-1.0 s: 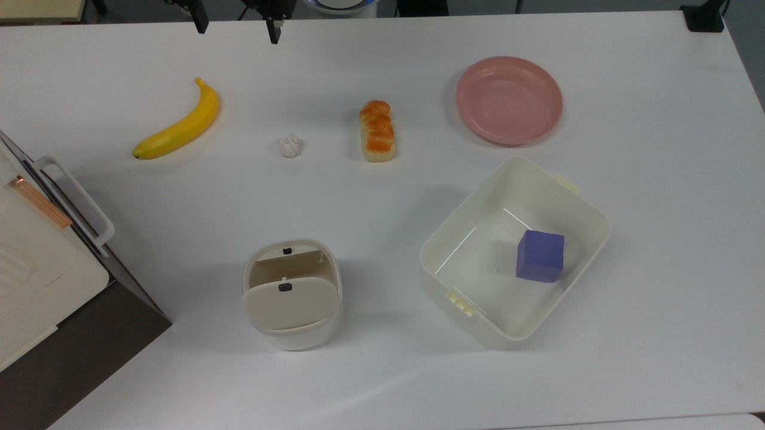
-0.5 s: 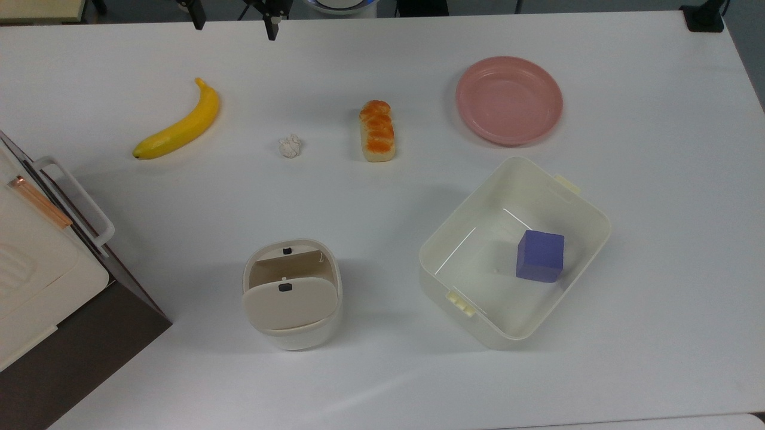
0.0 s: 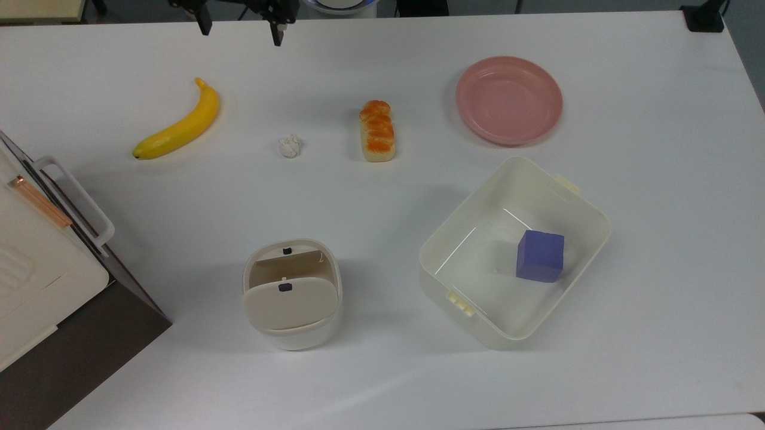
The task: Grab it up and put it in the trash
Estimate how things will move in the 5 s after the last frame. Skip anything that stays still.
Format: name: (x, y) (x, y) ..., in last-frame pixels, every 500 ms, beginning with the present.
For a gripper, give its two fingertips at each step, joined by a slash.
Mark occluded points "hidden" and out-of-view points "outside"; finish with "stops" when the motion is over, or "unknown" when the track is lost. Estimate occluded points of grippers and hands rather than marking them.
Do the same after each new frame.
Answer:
crumpled white paper ball: (290, 146) (290, 146) (290, 146) (290, 146) (290, 146) (289, 144) (288, 143) (287, 143) (285, 148) (282, 174) (280, 218)
gripper: (211, 32)/(275, 42) (222, 38)/(285, 47) (250, 73)/(310, 79) (250, 85)/(303, 93) (236, 107)/(285, 115) (256, 131)/(304, 136) (264, 135)/(311, 139) (265, 138)/(307, 141) (280, 144)/(293, 144) (269, 154)/(284, 157) (260, 205)/(273, 212)

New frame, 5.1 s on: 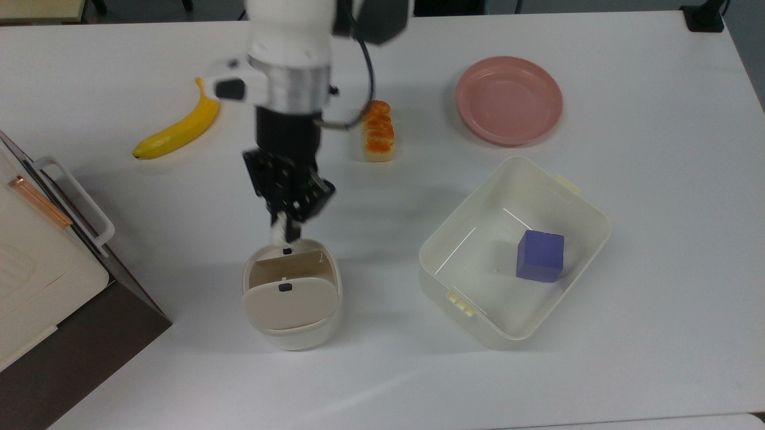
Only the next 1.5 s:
crumpled white paper ball: (280, 231) (288, 257) hidden hidden
gripper: (278, 228)/(290, 236) (290, 257)/(304, 268) (281, 187)/(336, 210) (224, 86)/(289, 92)

